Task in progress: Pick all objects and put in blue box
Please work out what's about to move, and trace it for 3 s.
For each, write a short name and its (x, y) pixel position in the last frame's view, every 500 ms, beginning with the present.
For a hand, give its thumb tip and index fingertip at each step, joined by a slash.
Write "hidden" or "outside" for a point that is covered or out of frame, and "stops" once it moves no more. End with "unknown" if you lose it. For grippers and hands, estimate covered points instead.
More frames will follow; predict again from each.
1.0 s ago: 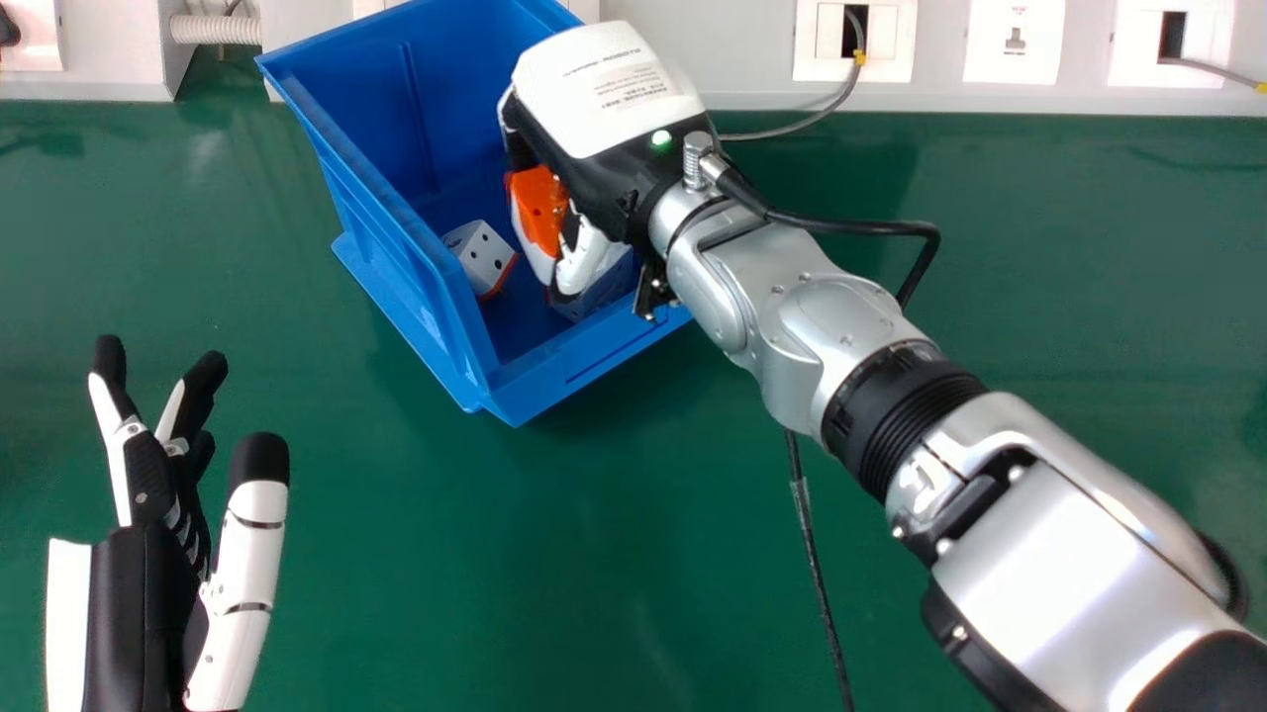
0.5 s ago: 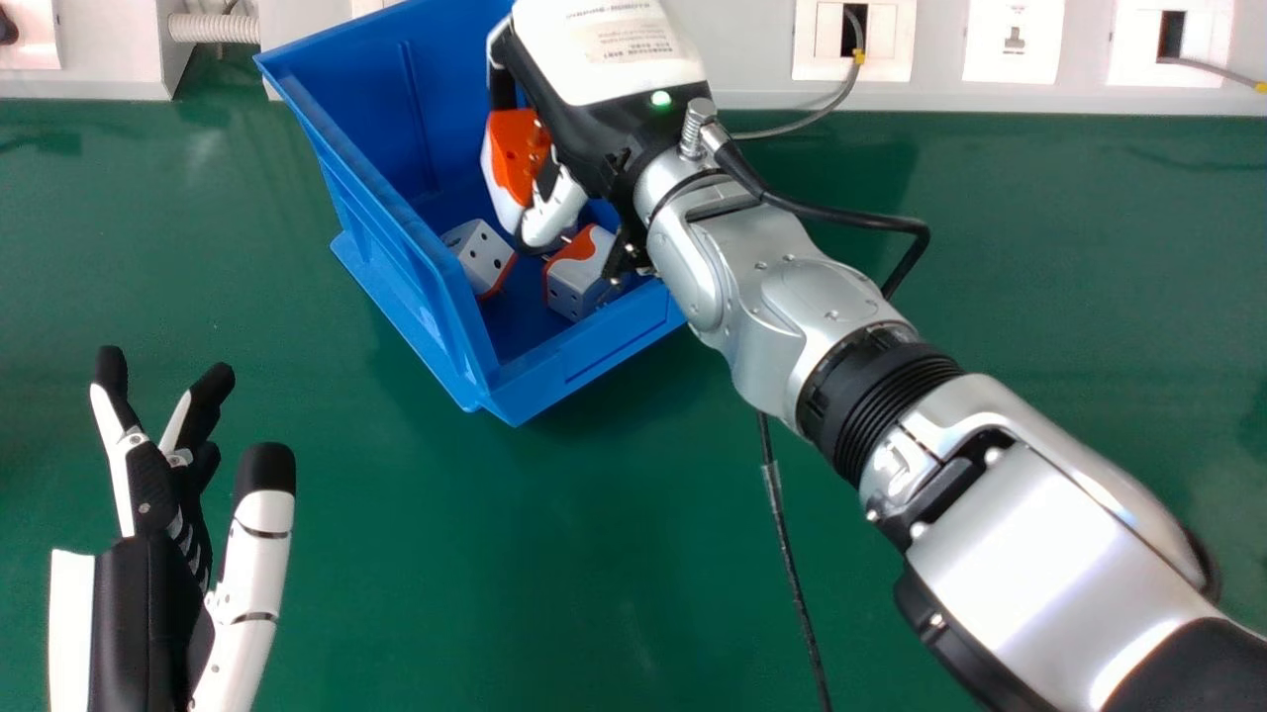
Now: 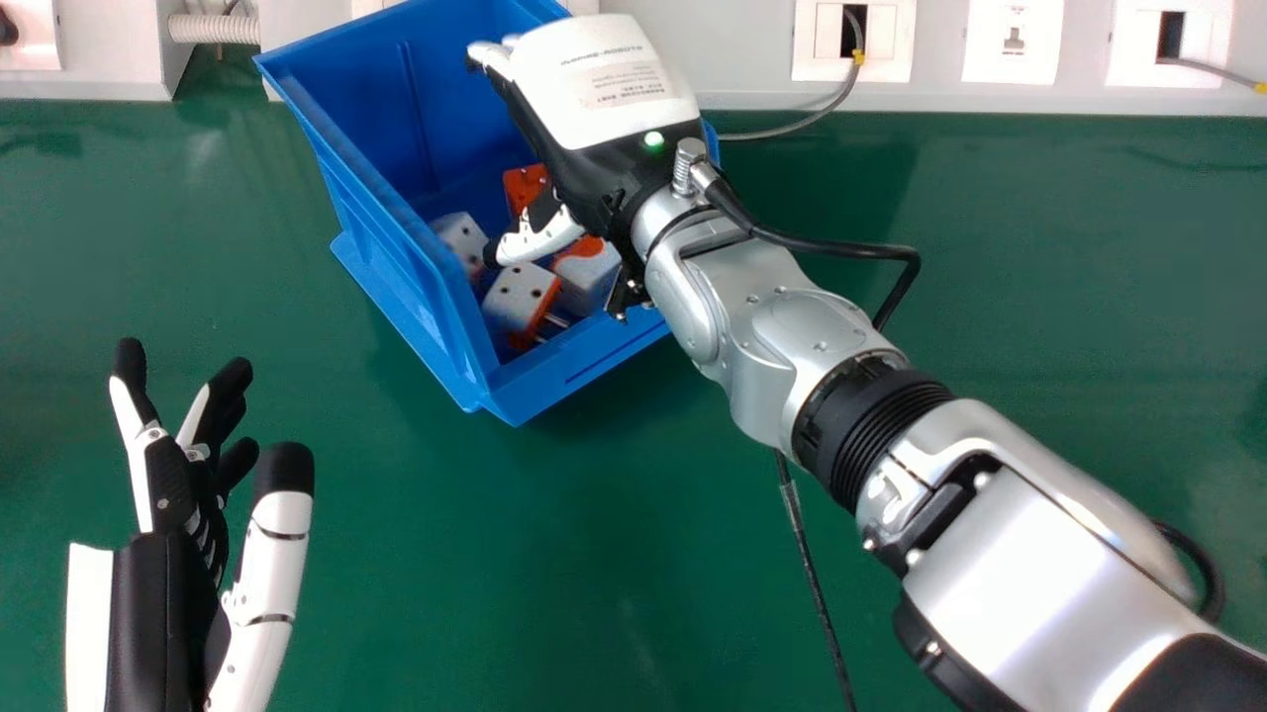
orange and white plug adapter: (521, 307) (509, 284) stops
left robot hand: (287, 455)/(131, 348) (288, 449)/(127, 345) (297, 433)/(135, 330) (287, 413)/(129, 309) (295, 398)/(141, 287) (298, 391)/(149, 280) (275, 379)/(182, 287)
right robot hand: (493, 253)/(475, 61) (502, 254)/(487, 56) (507, 204)/(505, 4) (657, 227)/(737, 18) (932, 311)/(1051, 204) (1046, 297)/(1112, 232) (1067, 301)/(1104, 239)

